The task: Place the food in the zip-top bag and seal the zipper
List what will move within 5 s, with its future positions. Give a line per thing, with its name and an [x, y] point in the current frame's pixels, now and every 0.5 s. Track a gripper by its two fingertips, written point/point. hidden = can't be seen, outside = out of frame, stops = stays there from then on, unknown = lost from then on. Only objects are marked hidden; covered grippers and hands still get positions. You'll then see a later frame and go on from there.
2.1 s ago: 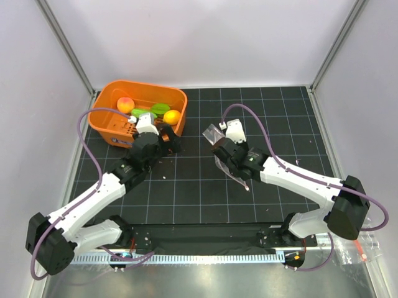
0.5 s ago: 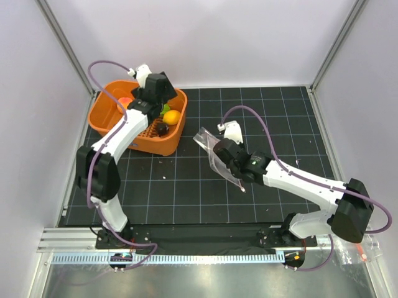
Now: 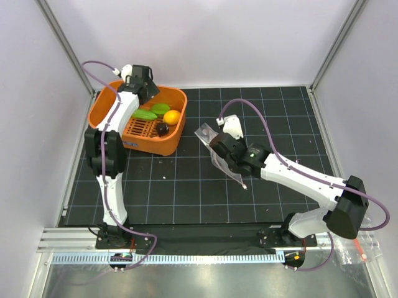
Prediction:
clear zip-top bag: [221, 155] [223, 156] [224, 155] [223, 158] [219, 167] [218, 171] [220, 175] [230, 173] [237, 169] [235, 166] [233, 163]
green cucumber: [144, 114] [144, 114] [144, 115] [150, 116] [166, 117] [188, 137] [207, 157] [212, 163] [220, 165] [229, 170] [237, 173]
robot's left gripper: [137, 105]/[153, 94] [136, 114]/[148, 98] [138, 123]/[146, 111] [142, 121]/[146, 115] [163, 118]/[168, 112] [200, 139]/[206, 139] [205, 157]/[212, 158] [209, 163]/[216, 165] [217, 165]/[224, 167] [216, 164]/[232, 167] [203, 160]/[221, 161]
robot's right gripper: [236, 150]/[236, 150] [238, 152]/[239, 152] [239, 150]/[239, 150] [238, 150]/[238, 150] [226, 158]/[226, 158] [219, 159]/[220, 158] [217, 157]/[218, 157] [222, 158]/[222, 158] [229, 152]/[229, 153] [232, 154]/[232, 154] [233, 153]/[233, 154]

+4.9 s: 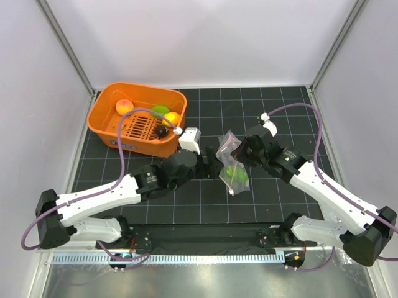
clear zip-top bag: [233, 164] [232, 159] [232, 129] [235, 148] [238, 156] [239, 155] [240, 155] [241, 156] [242, 158] [240, 158] [238, 158]
green cucumber: [237, 173] [235, 169] [225, 145] [238, 165] [247, 172] stops
yellow lemon: [172, 119] [172, 119] hidden [172, 119] [172, 119] [172, 119] [171, 119] [170, 120] [171, 119] [187, 115] [217, 134]
dark purple plum: [161, 131] [161, 131] hidden hidden hidden hidden [162, 131] [168, 131] [169, 132] [169, 132] hidden
robot's left gripper: [204, 162]/[222, 164] [203, 161]/[219, 161] [219, 121]/[219, 121] [217, 145]/[217, 145] [197, 150]/[215, 148] [157, 125]/[178, 117] [153, 128]/[171, 118] [162, 125]/[178, 115] [162, 121]/[175, 113] [176, 115]/[189, 107] [210, 136]/[225, 135]
robot's right gripper: [233, 154]/[233, 154] [233, 152]/[233, 152] [254, 130]/[255, 130] [262, 129]/[262, 129] [255, 140]/[256, 140] [252, 138]/[252, 138] [251, 139]/[252, 139] [253, 143]/[253, 143] [252, 145]/[252, 145] [245, 145]/[245, 145] [241, 143]/[241, 143]

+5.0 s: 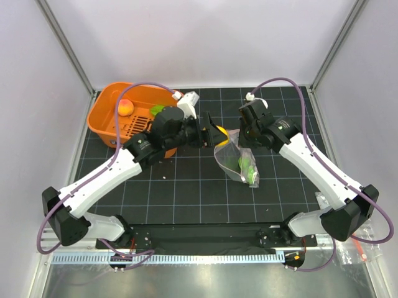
orange plastic basket: [137, 119] [137, 119] [137, 119] [137, 119] [137, 119] [138, 118] [141, 115] [144, 112] stops
green cucumber: [248, 170] [249, 171] [255, 174] [257, 175] [258, 175] [258, 175] stops
yellow lemon: [220, 136] [228, 155] [237, 163] [248, 170] stops
green starfruit: [160, 111] [160, 111] [160, 111] [160, 111] [160, 111] [160, 111] [163, 108] [166, 105] [179, 112] stops
peach: [124, 107] [124, 107] [124, 107] [124, 107] hidden hidden hidden hidden hidden hidden [132, 99]
dark purple plum: hidden [170, 132] hidden hidden hidden [170, 132] [172, 128] stops
robot's left gripper: [211, 137]/[226, 137] [219, 155]/[235, 156] [217, 153]/[238, 155] [206, 135]/[228, 136] [162, 110]/[182, 100] [133, 118]/[145, 99] [144, 126]/[151, 109] [157, 106]/[158, 103] [154, 103]/[154, 101] [153, 111]/[162, 94] [169, 116]/[179, 101]

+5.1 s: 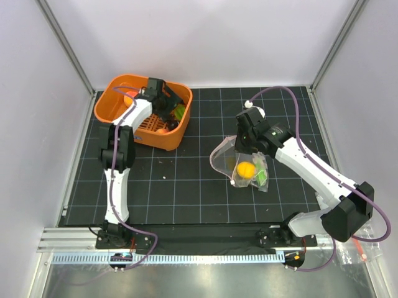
orange plastic basket: [144, 112] [147, 111] [149, 111] [149, 110] [149, 110] [151, 108] [153, 106] [153, 106] [153, 106] [154, 104] [156, 102]
green starfruit: [179, 112] [180, 111] [180, 109] [180, 110] [180, 111] [179, 107] [178, 104] [177, 102] [177, 102] [179, 101] [181, 99]
dark purple plum: [172, 125] [175, 124] [178, 123] [178, 123] [178, 123] [181, 119] [183, 116] [183, 116] [183, 116] [185, 113] [187, 110]
robot's left gripper: [174, 117]/[184, 104] [180, 110]/[180, 110] [171, 106]/[180, 98] [169, 111]/[183, 98] [172, 122]/[182, 106] [175, 117]/[181, 101] [170, 109]/[174, 100] [161, 98]/[171, 80] [167, 110]/[173, 92] [173, 110]/[176, 94] [176, 102]/[178, 95]

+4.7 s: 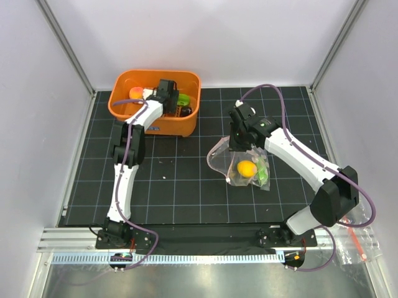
clear zip-top bag: [239, 163] [240, 163] [239, 160] [238, 158] [231, 152] [222, 145] [224, 148] [229, 149] [233, 151] stops
green cucumber: [261, 171] [262, 171] [260, 170] [257, 169] [246, 166] [227, 161] [230, 163] [238, 165] [245, 167] stops
yellow lemon: [247, 169] [248, 169] [245, 167] [243, 166] [234, 161] [220, 157] [223, 159] [229, 160] [235, 161] stops
green starfruit: [180, 99] [181, 99] [184, 94] [187, 90] [206, 102] [220, 125] [220, 134] [225, 141] [231, 149] [238, 151] [238, 152]
robot's left gripper: [175, 107]/[177, 95] [176, 103]/[177, 96] [174, 89]/[177, 81] [175, 92]/[179, 84] [203, 101]/[209, 96] [210, 121]/[218, 118] [214, 131]/[223, 131] [217, 134]/[228, 136] [208, 130]/[230, 133] [154, 108]/[177, 103] [138, 98]/[159, 94]
robot's right gripper: [231, 150]/[231, 150] [231, 151]/[232, 151] [231, 148]/[232, 149] [232, 143]/[232, 143] [230, 135]/[230, 135] [230, 132]/[231, 133] [231, 134]/[231, 134] [233, 133]/[233, 133] [234, 134]/[235, 134] stops

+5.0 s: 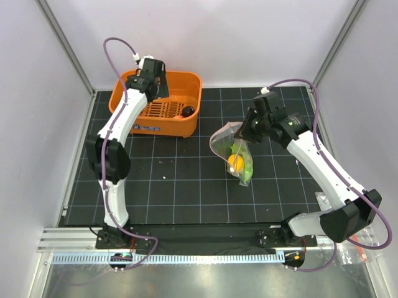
green starfruit: [238, 151] [238, 152] [237, 152] [235, 153] [234, 153] [235, 152] [237, 151] [237, 150] [242, 152] [247, 152] [247, 153]
peach: hidden [139, 95] hidden hidden hidden [160, 82] [192, 104] [214, 128] [222, 144] [227, 146] [234, 147]
robot's left gripper: [139, 98]/[160, 95] [128, 95]/[147, 92] [132, 98]/[150, 97] [131, 97]/[148, 95] [134, 94]/[150, 93] [149, 82]/[167, 78] [187, 100]/[205, 99] [214, 130]/[231, 130] [219, 148]/[236, 147] [220, 142]/[239, 143] [214, 136]/[235, 139]

